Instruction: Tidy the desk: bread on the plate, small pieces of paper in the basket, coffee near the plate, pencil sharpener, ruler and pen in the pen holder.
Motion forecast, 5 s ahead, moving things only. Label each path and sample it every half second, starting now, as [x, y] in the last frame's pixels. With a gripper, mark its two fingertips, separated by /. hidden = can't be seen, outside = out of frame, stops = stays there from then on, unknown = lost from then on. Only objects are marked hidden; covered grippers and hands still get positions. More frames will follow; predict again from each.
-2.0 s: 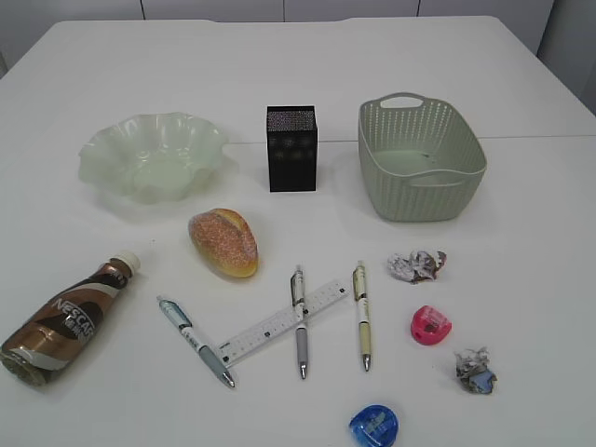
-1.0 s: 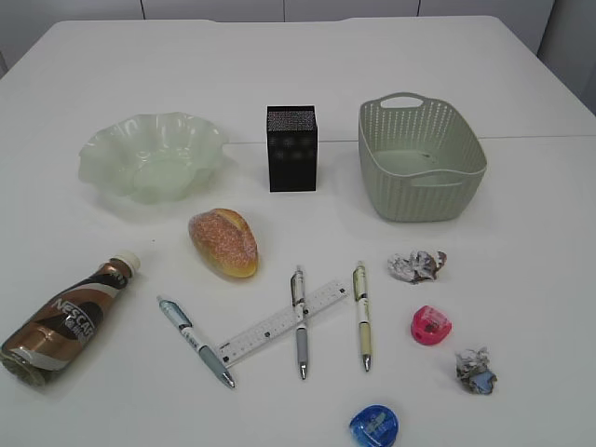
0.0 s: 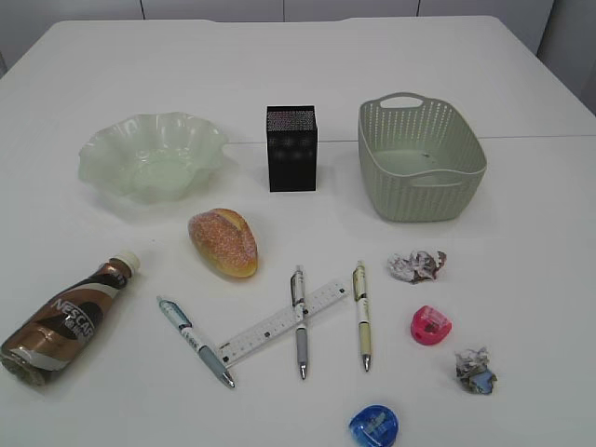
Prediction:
robot's right gripper: outside outside [548, 136]/[591, 146] [534, 77]/[576, 89] [398, 108]/[439, 114] [276, 179]/[316, 172] [263, 195]/[301, 188] [271, 163]/[309, 154] [281, 182]/[319, 168] [232, 204]/[270, 188] [229, 215]/[266, 198]

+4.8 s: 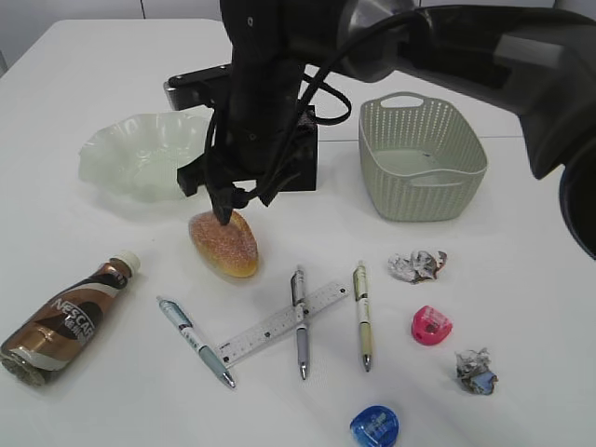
robot's left gripper: outside outside outside outside [12, 218]/[76, 209] [131, 187]/[190, 173] [164, 204]/[219, 188] [188, 210]/[240, 191] [195, 241]/[245, 221] [199, 240]/[247, 218] [204, 245]/[250, 221]
robot's right gripper: [228, 215]/[265, 199] [227, 198]/[265, 183] [234, 157]/[275, 142] [282, 113]/[323, 105] [375, 73]/[416, 68] [376, 73]/[417, 68] [375, 73]/[416, 68] stops

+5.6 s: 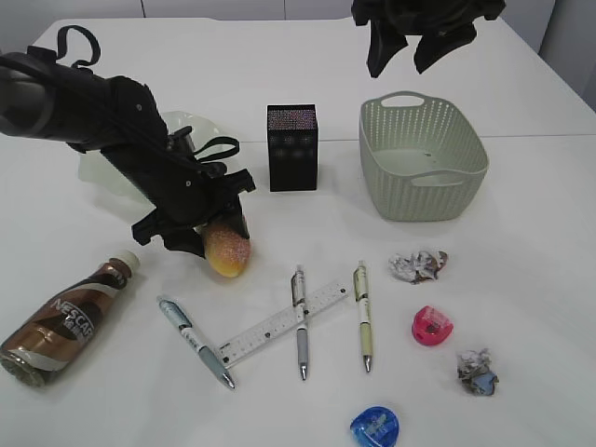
bread roll: [224, 243] [225, 240] [220, 228] [196, 177] [141, 131] [124, 133] [143, 151] [145, 161] [137, 155] [141, 157] [142, 158]
robot's left gripper: [212, 248]/[243, 231] [221, 244]/[233, 238] [223, 228]/[236, 224] [196, 177]/[210, 176] [124, 130]/[138, 130] [116, 124]/[129, 124] [137, 151]/[154, 150] [125, 152]/[171, 149] [115, 103]/[161, 99] [100, 64]/[146, 59] outside
robot's right gripper: [381, 71]/[422, 68] [381, 71]/[422, 68] [381, 71]/[422, 68] [381, 71]/[422, 68] [381, 71]/[422, 68] [381, 71]/[422, 68] [382, 69]/[423, 66] [382, 67]/[423, 64] [382, 66]/[423, 63] [395, 16]/[440, 14] outside

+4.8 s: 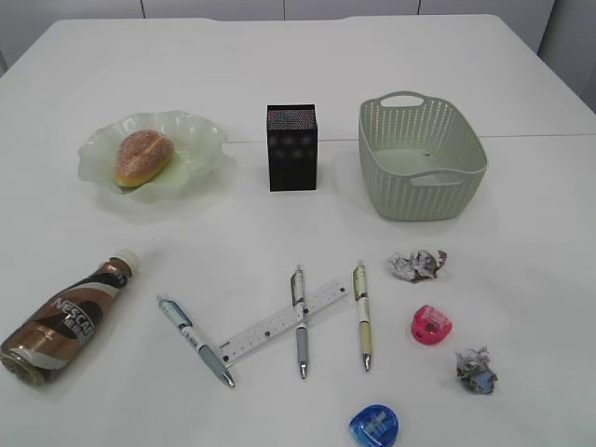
robot's right gripper: outside outside outside [538, 68]/outside [533, 151]/[592, 153] [531, 300]/[590, 292] [486, 346]/[544, 332] [465, 367]/[517, 350] [460, 371]/[507, 351] [455, 370]/[500, 349] [457, 382]/[501, 360]

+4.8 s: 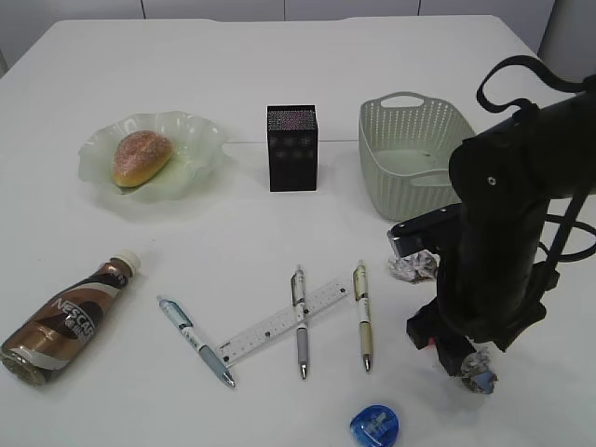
crumpled blue-grey paper ball: [476, 372] [476, 372] [476, 372] [476, 372] [479, 373] [484, 368] [466, 312] [433, 180] [433, 86] [420, 93] [406, 104]
robot's right gripper: [455, 369]/[500, 347] [455, 384]/[499, 361] [457, 380]/[499, 356] [458, 386]/[501, 362] [459, 385]/[495, 366] [478, 384]/[487, 379] [461, 335]/[470, 332] [412, 193]/[421, 190] [428, 55]/[438, 54] [414, 99]/[421, 98] [406, 95]/[416, 93]

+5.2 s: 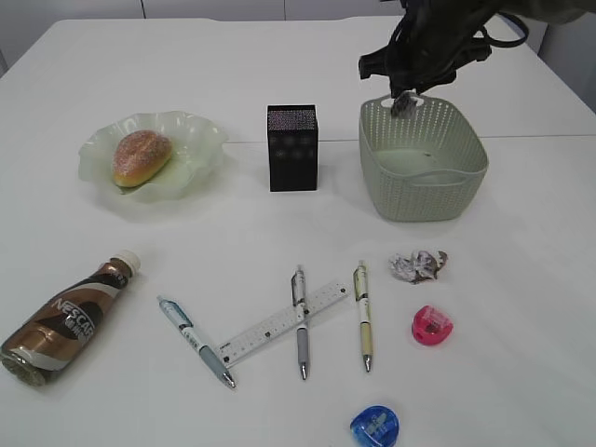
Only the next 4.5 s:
crumpled blue-grey paper ball: [403, 104] [385, 168] stops
robot's right gripper: [403, 92]/[424, 89] [402, 91]/[433, 86] [428, 80]/[460, 75] [421, 60]/[454, 59] [450, 101]/[487, 100] [449, 167]/[484, 163] [435, 216]/[466, 211] [435, 245]/[464, 237] [419, 233]/[453, 225] [414, 248]/[455, 239]

